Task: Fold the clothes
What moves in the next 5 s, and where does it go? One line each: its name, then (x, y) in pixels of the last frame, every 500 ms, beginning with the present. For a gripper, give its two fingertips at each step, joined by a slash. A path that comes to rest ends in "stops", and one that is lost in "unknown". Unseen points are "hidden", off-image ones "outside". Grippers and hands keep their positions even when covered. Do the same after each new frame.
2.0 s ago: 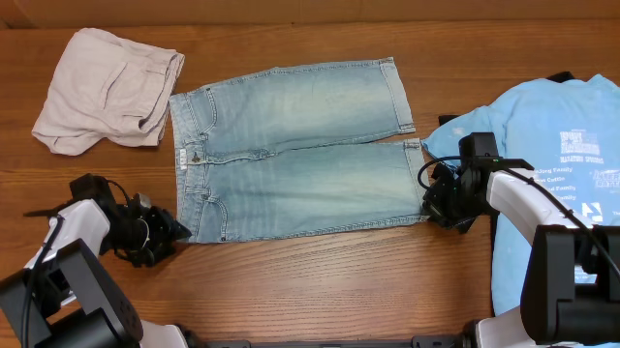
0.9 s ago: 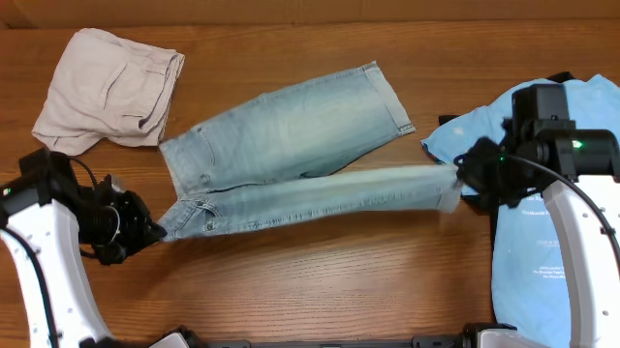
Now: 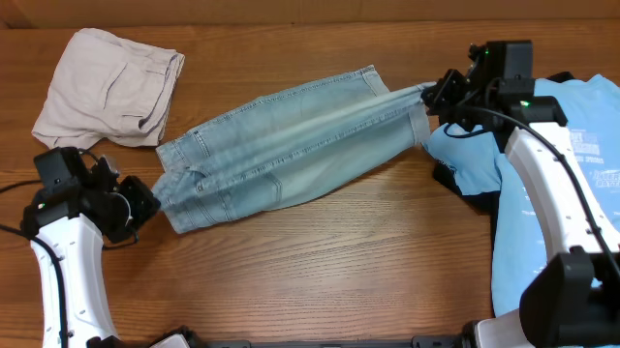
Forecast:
light blue denim shorts: (290, 151) (280, 148) (271, 150) stops
robot's left gripper: (154, 205)/(155, 205) (143, 188)/(144, 186) (130, 214)/(163, 185) (137, 198)/(162, 179) (136, 192)/(159, 175) (136, 193)/(159, 175) (135, 193)/(160, 175) (136, 194)/(160, 175) (135, 194)/(160, 175) (133, 193)/(161, 173) (151, 187)/(154, 185)
robot's right gripper: (428, 94)/(428, 94) (401, 81)/(406, 84) (403, 103)/(439, 121) (377, 108)/(408, 114) (368, 110)/(385, 111) (365, 115)/(390, 116) (366, 100)/(387, 103) (369, 115)/(376, 116) (379, 90)/(379, 90) (387, 69)/(387, 69) (386, 83)/(395, 86)

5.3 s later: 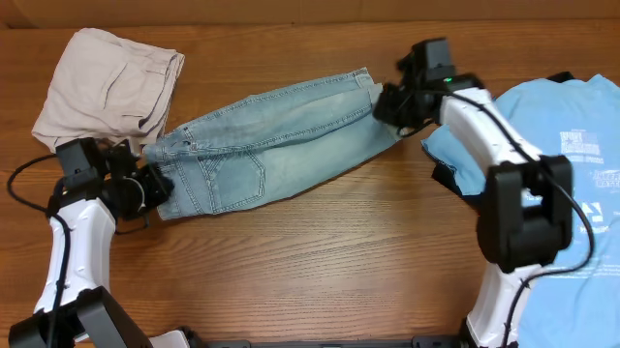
robot's left gripper: (173, 184)/(173, 184) (203, 191)/(204, 191) (208, 186)/(208, 186) (148, 183)/(172, 166) (142, 185)/(173, 166) (138, 183)/(170, 163) (135, 179)/(169, 159) (145, 170)/(161, 161) (162, 171)/(163, 171) (153, 151)/(171, 135) (163, 145)/(164, 145)
robot's right gripper: (373, 115)/(373, 115) (313, 105)/(313, 105) (326, 110)/(326, 110) (370, 94)/(386, 101) (364, 95)/(373, 97) (363, 88)/(382, 90) (365, 88)/(366, 88) (371, 73)/(371, 73) (377, 65)/(378, 65) (378, 64)/(379, 64) (370, 71)/(400, 74)

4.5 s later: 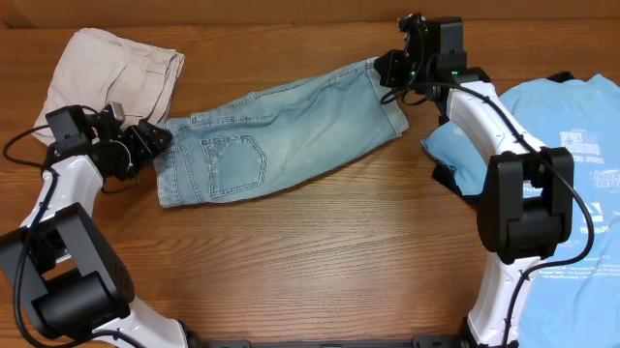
light blue denim shorts: (283, 138) (282, 139) (279, 142) (275, 144) (281, 155) (294, 171) (298, 178) stops
robot's left gripper: (153, 151)/(171, 135) (163, 145)/(164, 145) (147, 181)/(171, 160) (170, 183)/(200, 165) (164, 192)/(198, 175) (162, 149)/(192, 134) (199, 133)/(223, 129) (179, 133)/(179, 133) (187, 142)/(211, 135) (195, 135)/(196, 134) (167, 123)/(181, 121)
robot's right gripper: (378, 64)/(379, 64) (370, 71)/(400, 74) (395, 117)/(432, 123) (377, 131)/(389, 132) (406, 206)/(407, 206) (405, 162)/(437, 173) (408, 148)/(418, 152) (417, 137)/(417, 137) stops

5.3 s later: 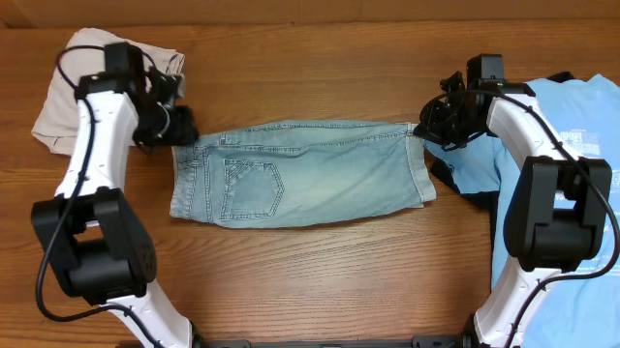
light blue denim shorts: (299, 173) (299, 173) (299, 173) (299, 173) (298, 173) (295, 171) (293, 167) (294, 165) (296, 165) (292, 163) (262, 165)
robot's left gripper: (176, 136)/(197, 136) (173, 142)/(190, 144) (167, 135)/(198, 145) (183, 134)/(205, 147) (196, 154)/(197, 155) (171, 150)/(172, 150) (153, 144)/(181, 144) (147, 180)/(189, 168) (173, 189)/(202, 180) (199, 196)/(201, 196) (167, 130)/(170, 129)
robot's right gripper: (417, 133)/(417, 133) (417, 133)/(417, 133) (416, 135)/(418, 135) (415, 136)/(420, 138) (417, 136)/(418, 137) (423, 132)/(423, 133) (415, 111)/(438, 120) (410, 146)/(412, 146) (400, 175)/(401, 175) (401, 174)/(401, 175) (405, 144)/(407, 144)

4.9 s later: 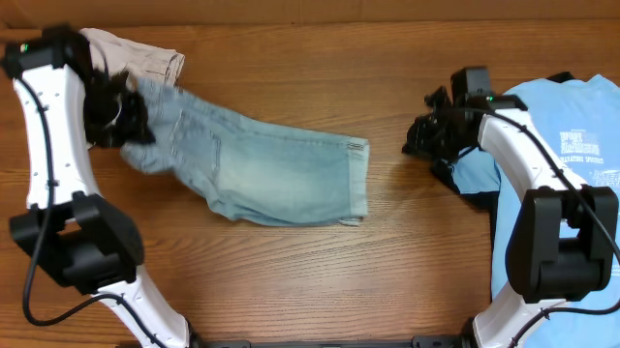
light blue denim shorts: (252, 163) (302, 172) (325, 180) (306, 174) (319, 175) stops
robot's left gripper: (152, 139)/(155, 138) (280, 145)/(282, 146) (327, 182)/(329, 182) (297, 155)/(298, 154) (321, 151)/(323, 151) (338, 177)/(373, 178) (265, 138)/(266, 137) (275, 188)/(278, 188) (276, 195)/(281, 195) (277, 195)/(286, 195) (273, 195)/(296, 193)
robot's right gripper: (405, 150)/(406, 150) (406, 146)/(407, 146) (408, 151)/(408, 151) (387, 200)/(387, 200) (388, 200)/(388, 200) (388, 200)/(389, 200) (388, 168)/(389, 168) (367, 170)/(385, 172) (364, 168)/(364, 168) (382, 151)/(390, 153) (377, 153)/(402, 158)

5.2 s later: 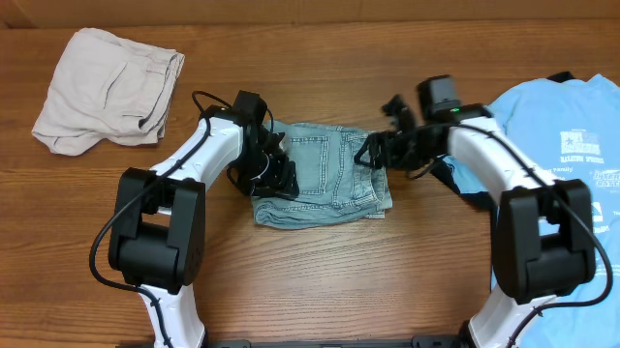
light blue denim shorts: (321, 174) (324, 170) (324, 170) (321, 171) (321, 171) (321, 171) (321, 169) (321, 163) (305, 157) (280, 154) (276, 157)
robot's left gripper: (273, 195)/(297, 193) (275, 193)/(303, 190) (269, 196)/(301, 192) (279, 172)/(280, 172) (244, 178)/(286, 176) (242, 185)/(278, 175) (273, 191)/(300, 169) (281, 179)/(297, 161) (253, 146)/(256, 143) (226, 167)/(244, 159) (212, 165)/(219, 160)
robot's right gripper: (357, 163)/(379, 162) (375, 148)/(376, 148) (394, 140)/(408, 145) (364, 174)/(367, 173) (375, 188)/(379, 189) (375, 187)/(378, 188) (374, 185)/(378, 186) (374, 185)/(378, 186) (375, 186)/(382, 187) (374, 161)/(380, 161) (347, 149)/(352, 148)

